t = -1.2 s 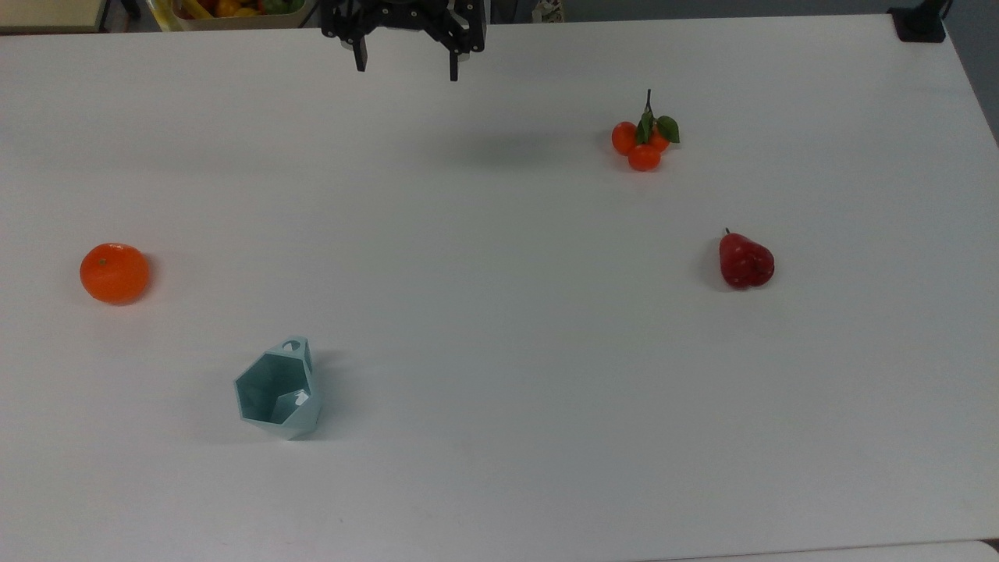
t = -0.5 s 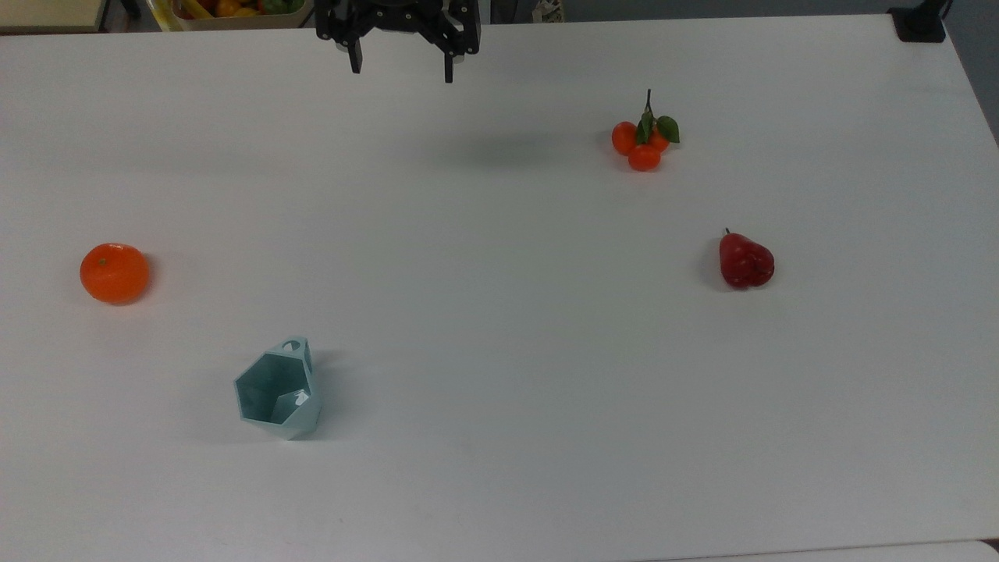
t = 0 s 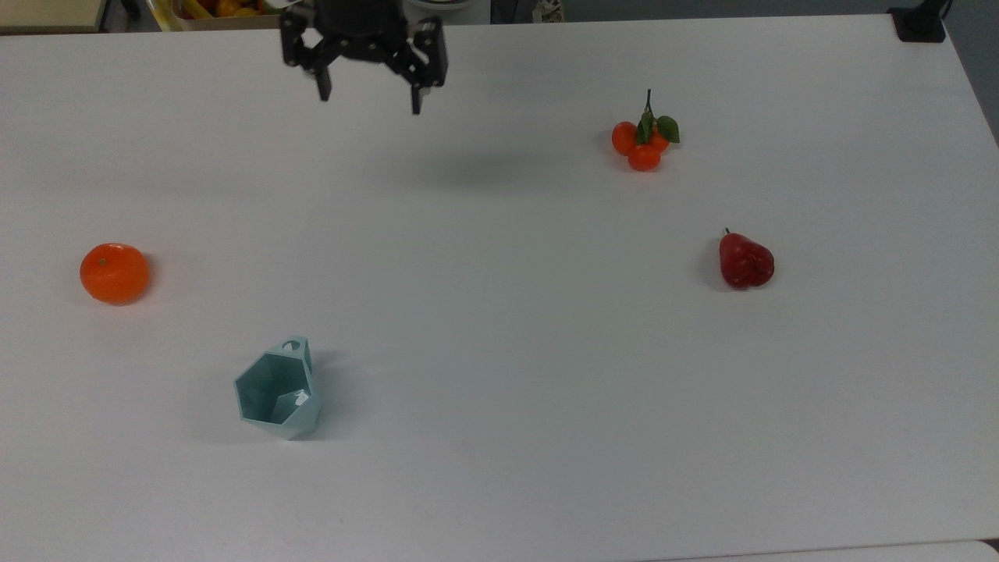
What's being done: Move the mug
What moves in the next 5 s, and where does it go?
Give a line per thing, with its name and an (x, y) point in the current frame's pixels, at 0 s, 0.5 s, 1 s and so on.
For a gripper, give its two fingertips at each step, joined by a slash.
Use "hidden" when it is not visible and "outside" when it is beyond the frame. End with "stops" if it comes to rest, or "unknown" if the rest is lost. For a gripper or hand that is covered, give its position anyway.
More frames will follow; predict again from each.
teal hexagonal mug: (279, 390) (279, 390) (279, 390) (279, 390) (279, 390) (279, 390) (273, 389) (317, 290) (384, 197) (435, 175) (445, 174)
gripper: (331, 94)/(415, 105) (281, 215)/(361, 230) (256, 296)/(330, 313) (265, 340)/(332, 354) (286, 356)/(321, 363) (289, 361)/(314, 366) (286, 360)/(304, 363) (322, 263)/(341, 266) (388, 167)/(405, 169) (433, 148)/(449, 149) (440, 150)/(456, 150)

